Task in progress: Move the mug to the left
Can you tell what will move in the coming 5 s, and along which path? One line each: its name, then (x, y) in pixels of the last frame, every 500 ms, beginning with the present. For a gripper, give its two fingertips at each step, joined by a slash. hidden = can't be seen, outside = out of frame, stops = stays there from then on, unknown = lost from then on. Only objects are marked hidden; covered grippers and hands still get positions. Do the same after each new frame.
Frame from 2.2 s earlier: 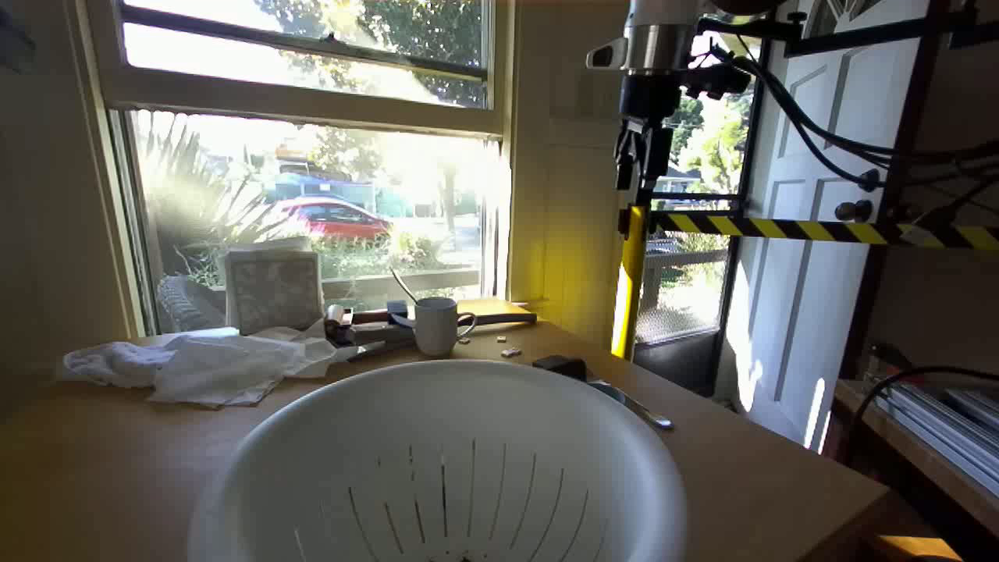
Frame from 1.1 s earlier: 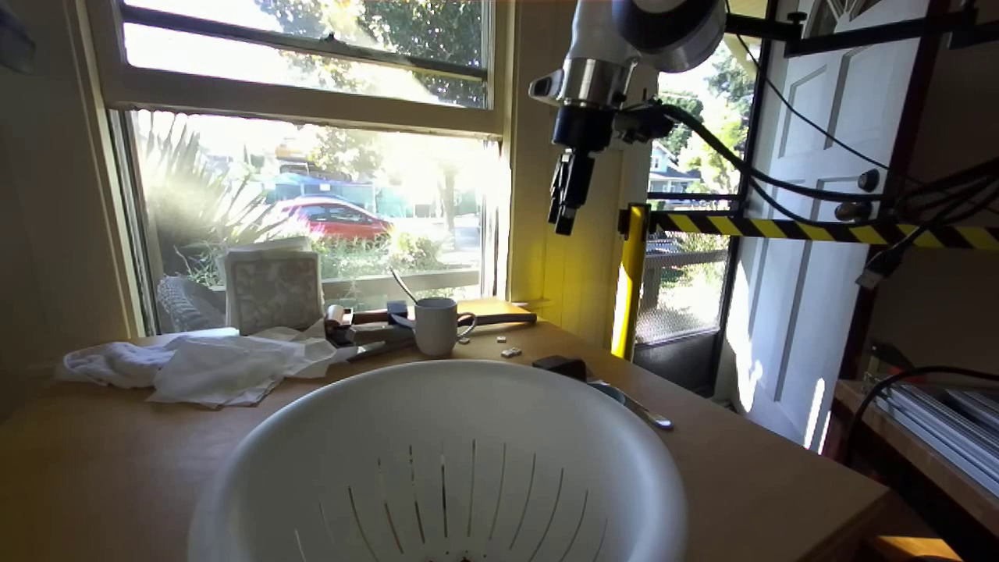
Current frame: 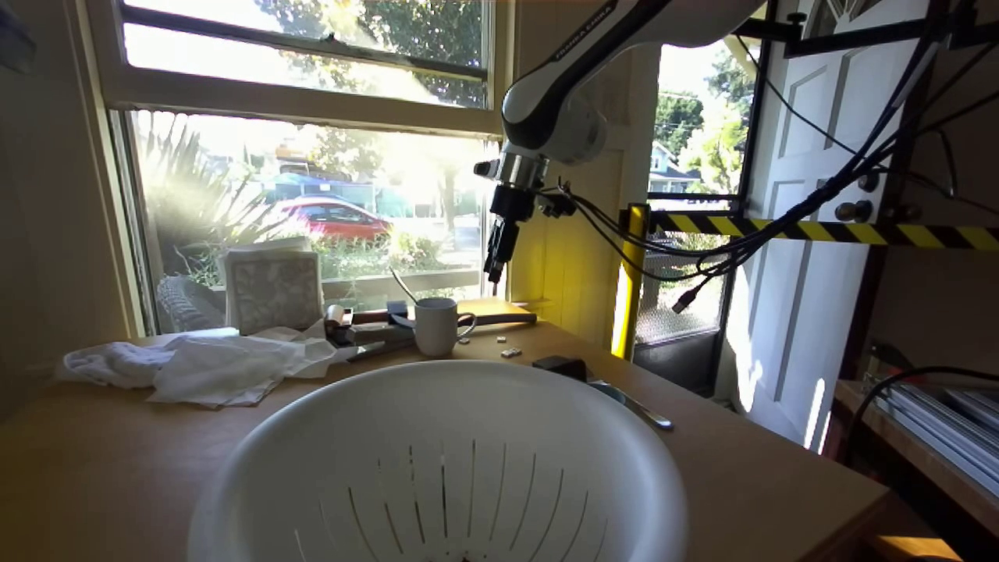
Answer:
gripper: (489, 273)/(494, 282) (486, 275)/(491, 285) (483, 293)/(484, 302) (473, 301)/(472, 309) (462, 307)/(463, 315) (463, 309)/(464, 317) (463, 315)/(463, 317) (461, 316)/(462, 317) (470, 305)/(472, 307) (476, 296)/(478, 297) (464, 296)/(468, 296)

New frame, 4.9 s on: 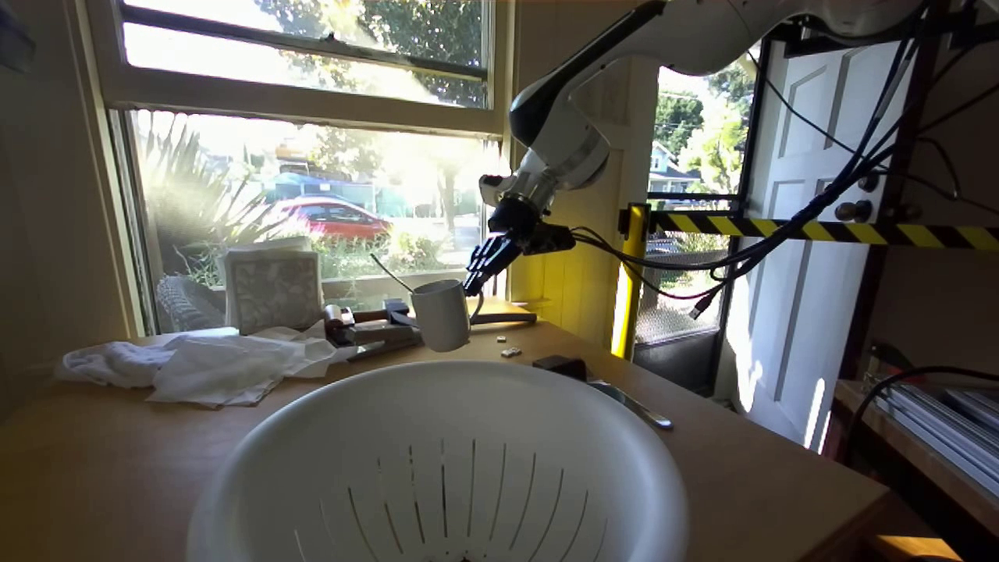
white mug: (445, 315) (411, 326) (384, 342) (365, 352) (351, 347) (305, 349) (252, 356) (232, 371) (174, 381) (145, 390) (144, 417)
metal spoon: (412, 290) (370, 298) (338, 319) (316, 332) (301, 326) (246, 323) (184, 324) (166, 339) (107, 342) (78, 353) (77, 386)
gripper: (468, 296)/(472, 296) (439, 303)/(443, 303) (411, 319)/(414, 319) (393, 336)/(396, 336) (391, 320)/(393, 320) (337, 323)/(340, 323) (294, 313)/(295, 313) (283, 339)/(284, 339) (224, 336)/(224, 336) (198, 351)/(197, 353) (195, 375)/(195, 377)

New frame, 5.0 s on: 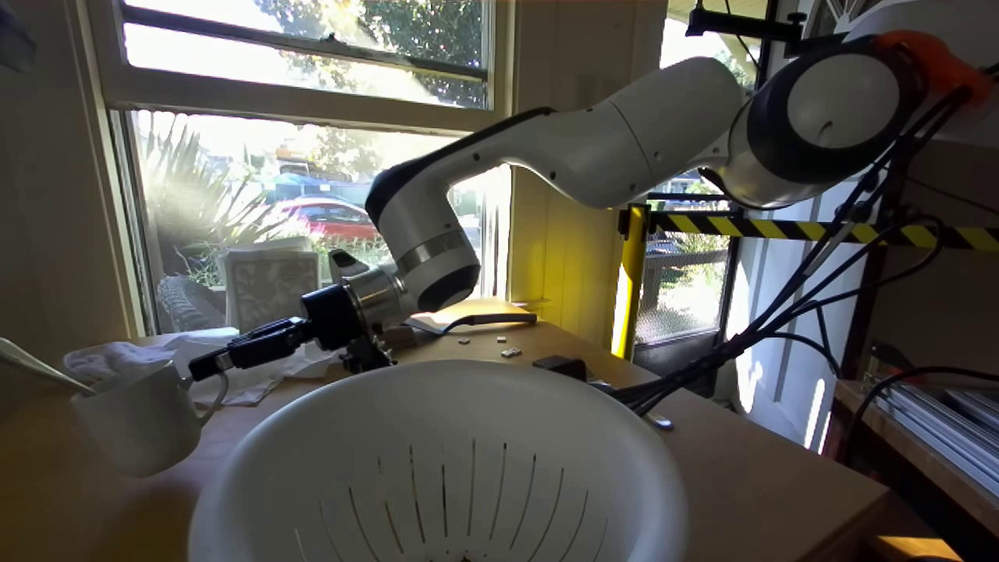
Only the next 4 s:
white mug: (144, 417) (148, 420) (151, 425) (168, 421) (179, 420) stops
metal spoon: (77, 386) (80, 394) (81, 404) (103, 386) (128, 379) (129, 386) stops
gripper: (195, 375)/(195, 377) (196, 378)/(196, 380) (197, 382)/(197, 385) (220, 384)/(220, 388) (232, 388)/(233, 391) (238, 393)/(243, 402) (239, 331)/(253, 354) (299, 231)/(315, 252) (377, 229)/(393, 244)

